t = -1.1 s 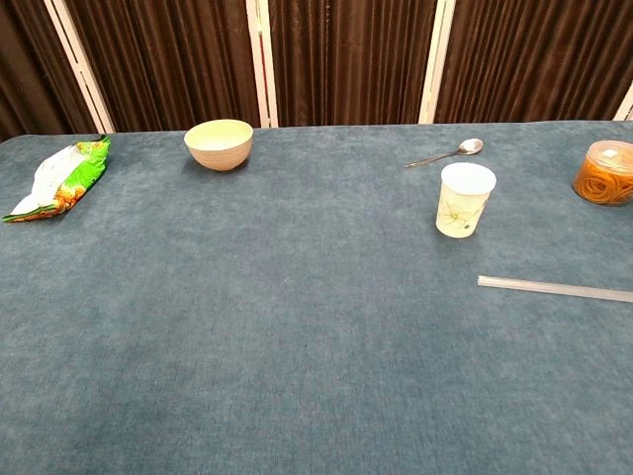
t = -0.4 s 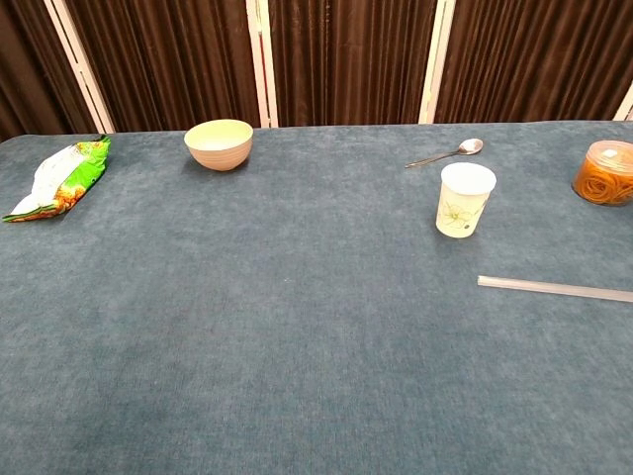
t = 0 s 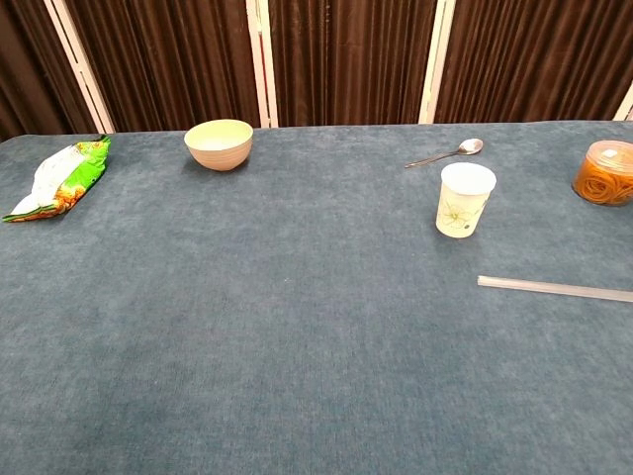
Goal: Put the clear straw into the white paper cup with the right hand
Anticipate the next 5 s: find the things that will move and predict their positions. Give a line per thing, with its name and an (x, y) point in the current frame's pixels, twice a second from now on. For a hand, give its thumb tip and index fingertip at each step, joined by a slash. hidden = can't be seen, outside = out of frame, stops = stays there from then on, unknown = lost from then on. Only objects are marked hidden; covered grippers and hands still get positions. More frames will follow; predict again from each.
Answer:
clear plastic straw: (560, 289) (560, 289) (560, 289) (560, 289) (560, 289) (560, 289) (560, 289) (561, 288) (558, 276) (558, 211) (552, 85)
right robot hand: outside outside (562, 226)/(564, 200) (542, 262)/(543, 242) (530, 278)/(533, 260) (526, 289)/(529, 272) (528, 292)/(531, 277) (531, 291)/(534, 280) (527, 277)/(529, 268) (536, 204)/(533, 196) (552, 47)/(556, 41)

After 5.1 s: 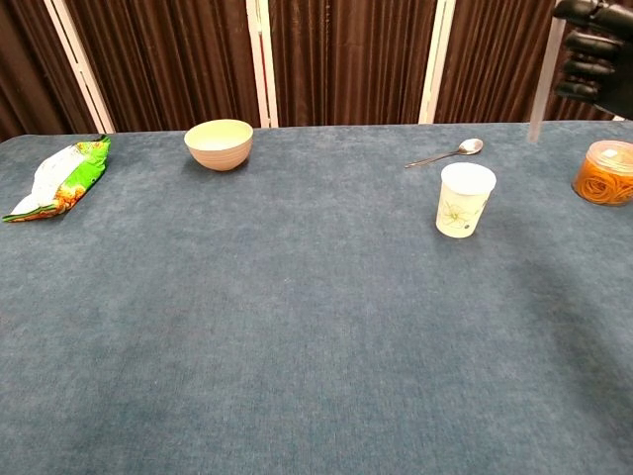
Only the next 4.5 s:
clear plastic straw: (550, 57) (511, 62) (495, 87) (487, 110) (479, 135) (479, 149) (483, 164) (491, 168) stops
right robot hand: (555, 12)/(562, 6) (516, 26)/(521, 23) (494, 65)/(500, 64) (486, 81)/(493, 81) (479, 95)/(488, 97) (481, 98)/(492, 103) (489, 91)/(504, 101) (541, 76)/(558, 87) outside outside

